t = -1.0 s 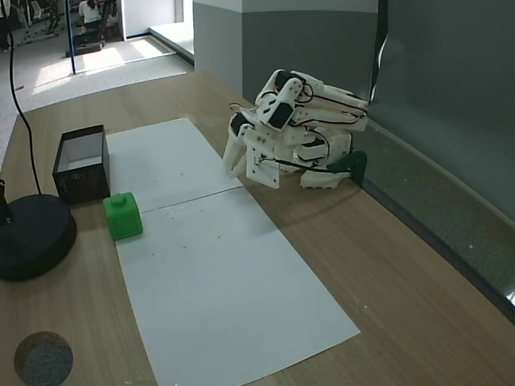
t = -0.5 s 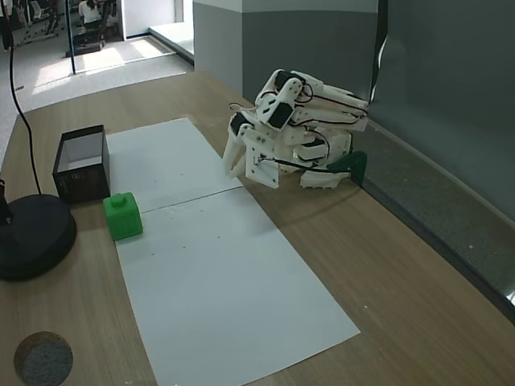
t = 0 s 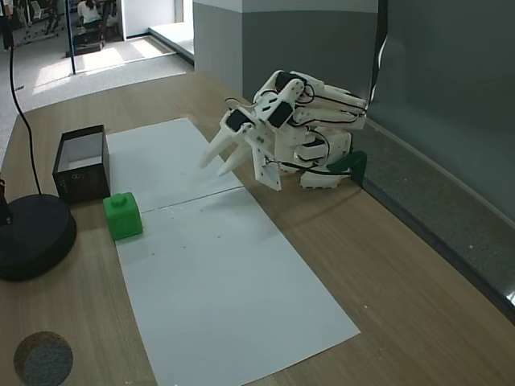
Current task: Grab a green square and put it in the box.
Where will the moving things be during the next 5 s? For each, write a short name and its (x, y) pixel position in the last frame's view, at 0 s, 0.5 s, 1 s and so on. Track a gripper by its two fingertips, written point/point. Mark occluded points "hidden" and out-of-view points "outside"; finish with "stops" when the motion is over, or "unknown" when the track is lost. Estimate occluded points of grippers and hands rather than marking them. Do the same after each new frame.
green toy block: (123, 216) (123, 216) (123, 216) (123, 216) (128, 214) (88, 130) (82, 126) (86, 147) (89, 160) stops
gripper: (217, 176)/(204, 169) (201, 137)/(173, 110) (167, 169)/(123, 168) (143, 195)/(100, 202) (140, 213)/(109, 219) (101, 162)/(80, 158) (88, 84)/(76, 73) (94, 135)/(80, 127) (99, 141)/(83, 133) (106, 59)/(106, 59) (217, 44)/(217, 44)

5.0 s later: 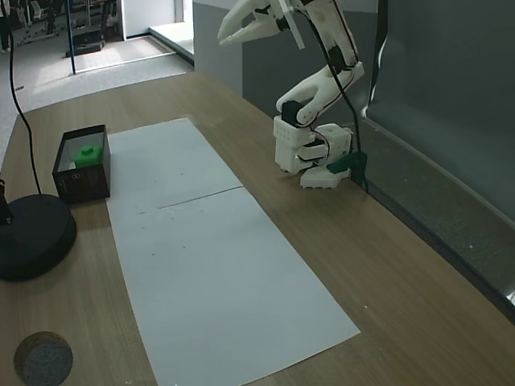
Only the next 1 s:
gripper: (217, 44)/(217, 44) (195, 123)/(195, 123) (204, 171)/(204, 171)

